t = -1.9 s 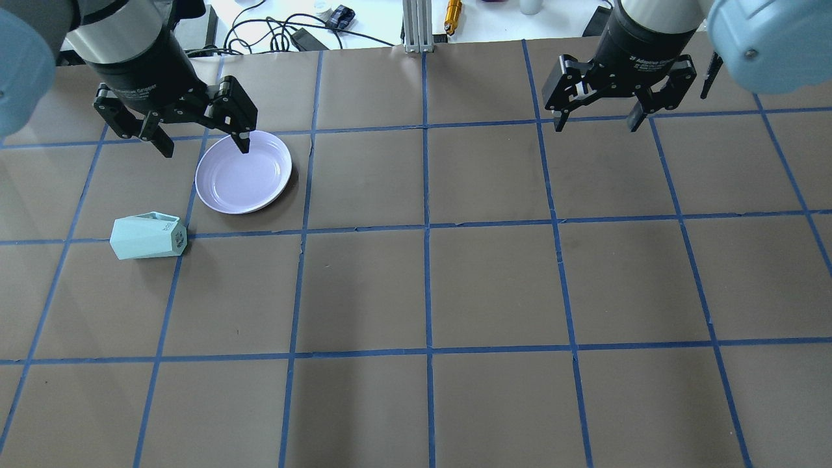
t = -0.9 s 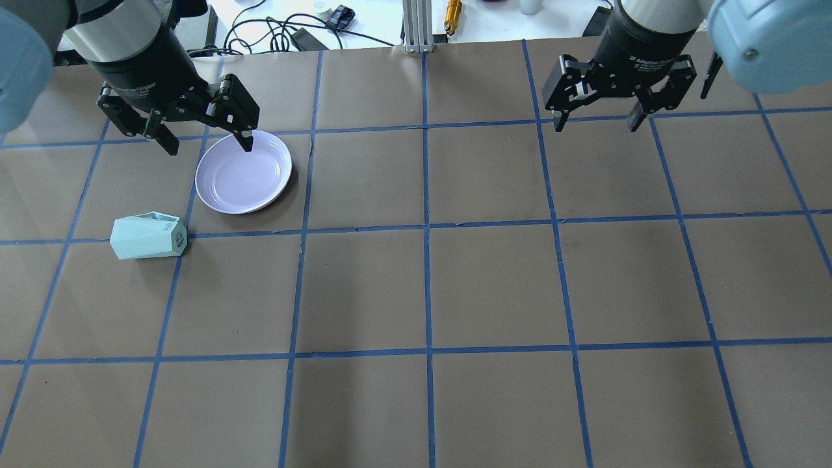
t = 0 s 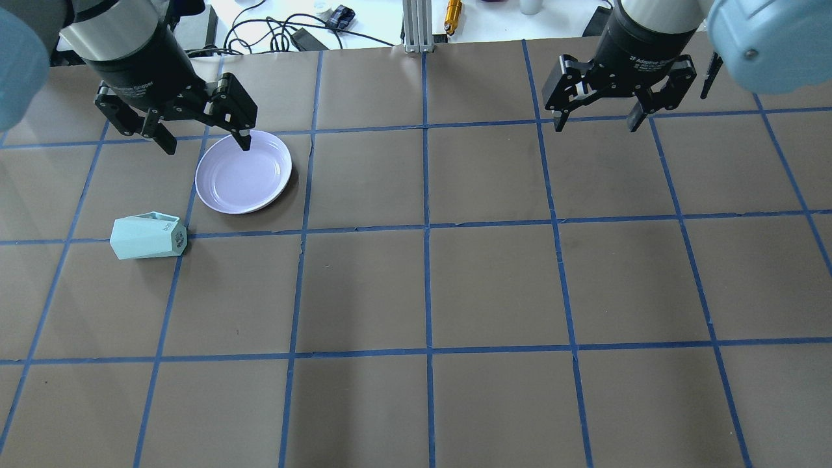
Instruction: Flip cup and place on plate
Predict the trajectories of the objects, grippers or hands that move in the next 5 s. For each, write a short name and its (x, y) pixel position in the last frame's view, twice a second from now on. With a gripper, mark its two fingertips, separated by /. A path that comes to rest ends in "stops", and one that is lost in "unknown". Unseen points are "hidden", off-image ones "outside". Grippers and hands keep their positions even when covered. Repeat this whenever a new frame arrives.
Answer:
robot's left gripper: (178, 150)/(246, 146) (146, 154)/(212, 149) (89, 173)/(151, 167) (56, 189)/(107, 185) (50, 197)/(91, 193) (72, 211)/(100, 202) (90, 230)/(108, 217) (121, 238)/(130, 223) (135, 240)/(138, 223) (135, 239)/(136, 228) (135, 236)/(135, 234)

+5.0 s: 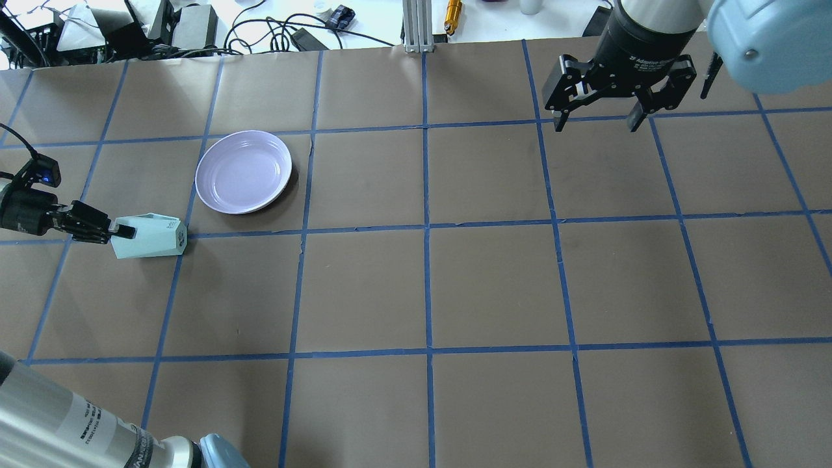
mint green faceted cup: (148, 237) (141, 232) (120, 203) (123, 178) (147, 160) (178, 155) (206, 152) (229, 154) (234, 161) stops
robot's left gripper: (135, 236)/(135, 234) (132, 233)/(132, 231) (111, 210)/(111, 208) (109, 170)/(111, 168) (154, 151)/(157, 150) (185, 153)/(190, 153) (224, 150)/(228, 152) (239, 158)/(242, 160) (244, 165)/(248, 168) (227, 149)/(259, 168) (200, 127)/(246, 148)

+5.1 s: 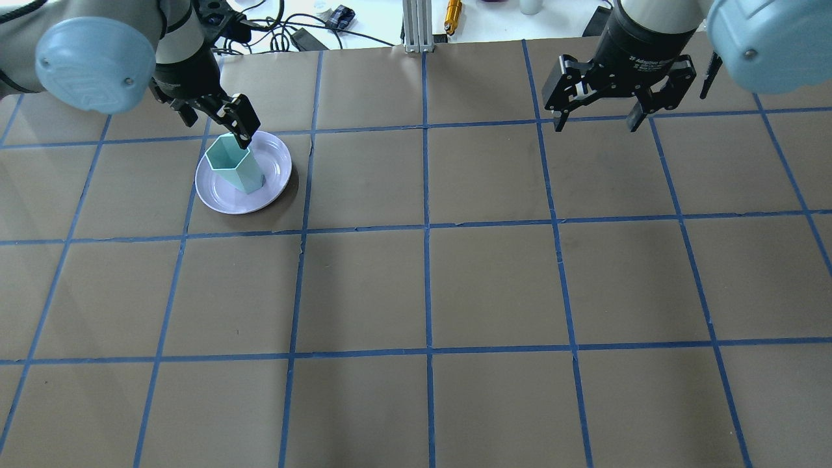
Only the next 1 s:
robot's left gripper: (195, 124)/(245, 144) (168, 136)/(235, 140) (159, 166)/(232, 160)

